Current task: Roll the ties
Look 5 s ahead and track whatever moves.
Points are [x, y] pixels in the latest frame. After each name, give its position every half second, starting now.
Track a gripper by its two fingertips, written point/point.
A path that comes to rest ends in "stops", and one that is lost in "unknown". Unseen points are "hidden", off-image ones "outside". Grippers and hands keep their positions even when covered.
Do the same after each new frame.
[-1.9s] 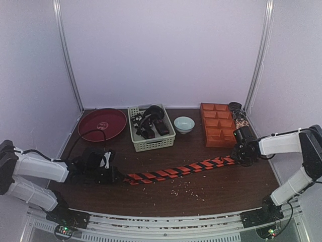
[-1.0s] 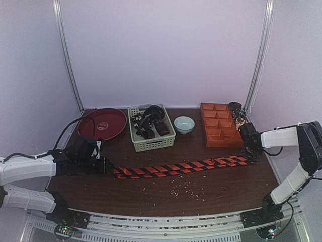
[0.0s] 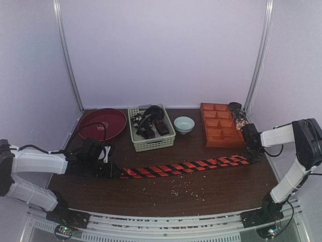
left gripper: [124, 173]/[124, 171] [120, 168]/[120, 165] [123, 168]/[123, 166] [124, 174]/[124, 172] [124, 171]/[124, 169] [122, 164]/[122, 162] [123, 171]/[123, 169] stops
right gripper: [252, 161]/[248, 158] [252, 161]/[248, 158] [253, 161]/[249, 158] [253, 161]/[249, 158] [253, 159]/[249, 156] [239, 150]/[236, 146] [185, 154]/[185, 148] [151, 165]/[151, 160] [131, 171]/[131, 166] [131, 170]/[131, 165] [129, 175]/[129, 169]

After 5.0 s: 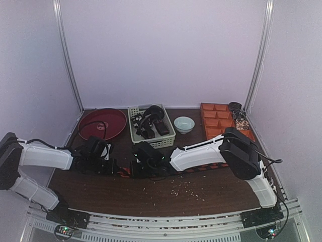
left gripper: [123, 171]/[123, 169] [124, 162]/[124, 160] [115, 171]/[115, 169] [123, 170]/[123, 167] [128, 169]/[128, 167] [130, 168]/[130, 166] [131, 165]/[131, 163] [133, 162]/[133, 160] [137, 168]/[138, 165] [139, 169]/[140, 167] [139, 166]/[139, 164]
right gripper: [129, 175]/[129, 169] [130, 176]/[130, 169] [130, 176]/[130, 169] [132, 176]/[132, 169] [134, 173]/[134, 167] [136, 172]/[136, 167] [138, 173]/[139, 168] [140, 173]/[141, 169] [140, 174]/[140, 170] [139, 175]/[140, 171] [140, 177]/[140, 173]

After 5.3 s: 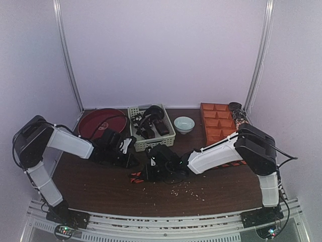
left gripper: [139, 165]/[139, 163] [141, 170]/[142, 168] [135, 169]/[135, 167] [127, 168]/[127, 166] [130, 171]/[130, 169] [134, 175]/[134, 173] [136, 177]/[136, 175] [135, 176]/[135, 174] [127, 176]/[127, 174] [128, 179]/[128, 177] [131, 179]/[131, 177]

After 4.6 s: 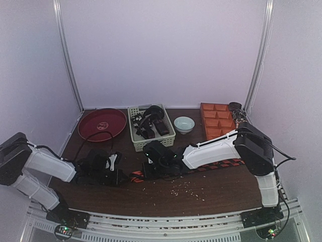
left gripper: [130, 180]/[130, 178] [132, 179]/[132, 177] [130, 178]/[130, 176] [133, 176]/[133, 174] [137, 174]/[137, 172] [140, 172]/[140, 170] [136, 170]/[136, 168] [131, 179]/[131, 177] [138, 177]/[138, 175] [141, 174]/[141, 172] [145, 173]/[145, 171]
right gripper: [141, 175]/[141, 171] [141, 176]/[141, 172] [141, 177]/[141, 172] [141, 177]/[141, 173] [141, 177]/[142, 173] [144, 177]/[144, 173] [144, 177]/[144, 173] [144, 177]/[144, 173] [144, 177]/[145, 173] [149, 176]/[150, 172] [152, 175]/[152, 170]

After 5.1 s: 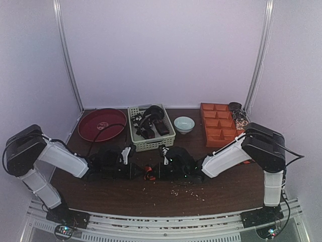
left gripper: [145, 172]/[145, 170] [149, 172]/[149, 170] [152, 172]/[152, 170] [152, 173]/[152, 171] [146, 174]/[146, 171] [145, 178]/[145, 175] [138, 183]/[138, 181] [139, 184]/[139, 182] [141, 183]/[141, 181] [141, 183]/[141, 181] [147, 180]/[147, 178]
right gripper: [152, 174]/[152, 170] [157, 172]/[157, 168] [159, 170]/[158, 165] [156, 173]/[156, 169] [150, 177]/[150, 172] [150, 177]/[150, 173] [150, 178]/[150, 174] [150, 178]/[150, 174] [152, 178]/[152, 173] stops

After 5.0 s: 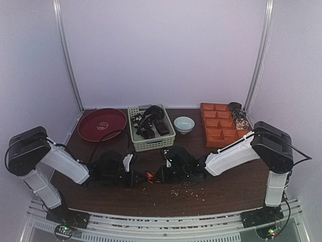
left gripper: [147, 179]/[147, 177] [154, 175]/[154, 173] [157, 173]/[157, 171] [161, 174]/[162, 172] [157, 174]/[157, 172] [148, 176]/[148, 174] [144, 184]/[144, 182] [151, 182]/[151, 179] [158, 177]/[158, 175] [164, 175]/[164, 173] [169, 173]/[169, 171]
right gripper: [155, 177]/[155, 173] [158, 177]/[158, 172] [164, 175]/[164, 171] [168, 172]/[166, 166] [166, 172]/[164, 167] [161, 176]/[161, 171] [158, 178]/[158, 174] [160, 178]/[160, 174] [163, 177]/[163, 173] [169, 177]/[169, 172] [174, 176]/[174, 172]

